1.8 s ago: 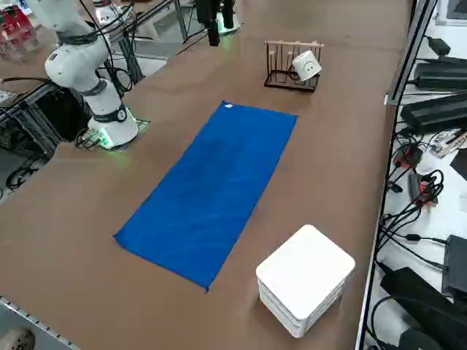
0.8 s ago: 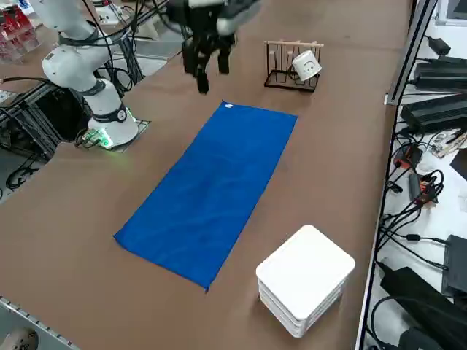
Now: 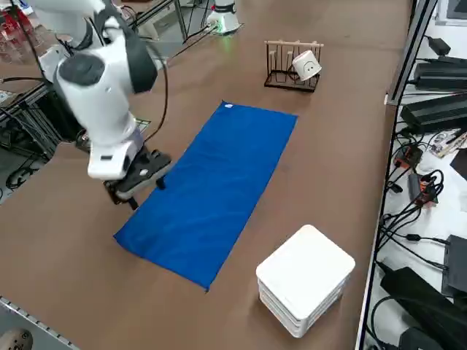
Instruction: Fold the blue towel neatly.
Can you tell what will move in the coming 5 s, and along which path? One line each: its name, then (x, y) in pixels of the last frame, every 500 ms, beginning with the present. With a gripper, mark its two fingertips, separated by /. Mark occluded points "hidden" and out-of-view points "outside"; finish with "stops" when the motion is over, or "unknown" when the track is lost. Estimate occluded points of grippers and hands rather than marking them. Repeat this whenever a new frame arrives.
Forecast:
blue towel: (209, 192) (209, 192) (209, 192) (209, 192) (209, 192) (209, 192) (210, 192) (212, 191) (215, 190) (223, 180) (229, 170)
gripper: (133, 206)/(162, 187) (114, 224)/(142, 207) (99, 237)/(126, 221) (100, 243)/(126, 228) (104, 244)/(127, 231) (107, 243)/(124, 233) (116, 238)/(118, 237) (118, 233)/(119, 233) (143, 205)/(143, 205) (174, 168)/(175, 168) (198, 144)/(198, 143)

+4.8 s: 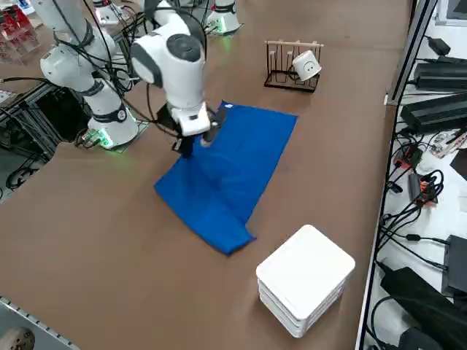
blue towel: (227, 174) (231, 165) (235, 156) (238, 149) (239, 144) (240, 142) (241, 140) stops
gripper: (188, 155)/(188, 154) (207, 133)/(207, 132) (218, 114)/(218, 113) (221, 101)/(221, 101) (224, 95)/(223, 94) (225, 95)/(225, 94) (228, 93)/(227, 93) (229, 91)/(229, 91) (226, 91)/(226, 91) (226, 92)/(225, 90) (236, 87)/(231, 77)

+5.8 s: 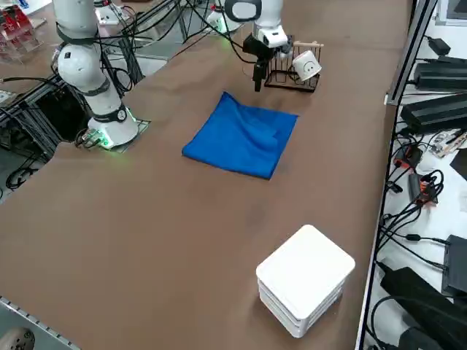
gripper: (257, 91)/(263, 79) (263, 117)/(273, 107) (264, 123)/(276, 115) (267, 131)/(280, 123) (267, 134)/(280, 127) (267, 137)/(279, 131) (268, 136)/(278, 131) (269, 136)/(277, 132) (272, 135)/(275, 133) (274, 133)/(274, 133) (279, 129)/(279, 128)

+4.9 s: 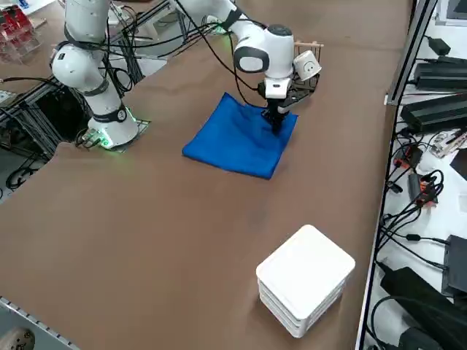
gripper: (277, 131)/(277, 131) (288, 117)/(289, 117) (293, 105)/(293, 105) (293, 107)/(294, 106) (300, 103)/(310, 93) (302, 92)/(314, 79) (291, 80)/(299, 68) (280, 88)/(286, 73) (266, 83)/(275, 66) (245, 70)/(259, 53) (229, 57)/(244, 41)

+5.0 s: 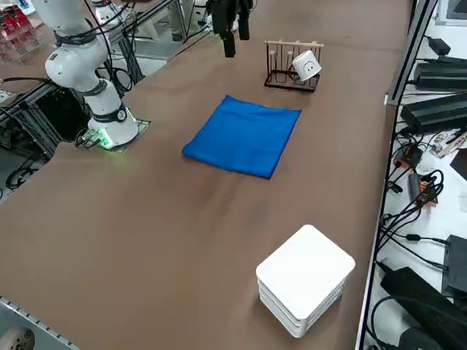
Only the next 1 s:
gripper: (229, 57)/(244, 41) (216, 53)/(234, 36) (214, 51)/(232, 35)

